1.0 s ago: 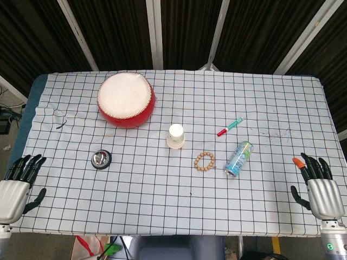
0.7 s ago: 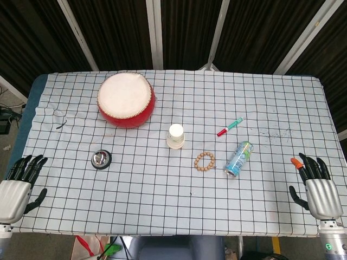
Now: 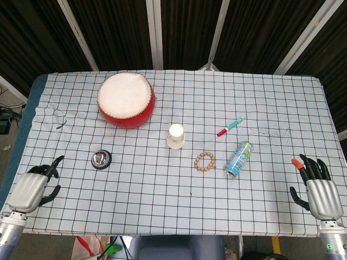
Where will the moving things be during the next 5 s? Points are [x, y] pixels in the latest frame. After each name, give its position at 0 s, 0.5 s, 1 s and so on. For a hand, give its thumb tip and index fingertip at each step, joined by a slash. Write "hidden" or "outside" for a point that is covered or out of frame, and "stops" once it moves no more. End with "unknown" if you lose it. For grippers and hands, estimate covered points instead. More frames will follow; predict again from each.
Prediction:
left robot hand: [59, 186]/[63, 157] [81, 179]/[91, 157] [88, 175]/[99, 155] [87, 175]/[97, 156] [86, 175]/[96, 155] [85, 173]/[94, 153] [86, 172]/[95, 153] [88, 173]/[97, 154] stops

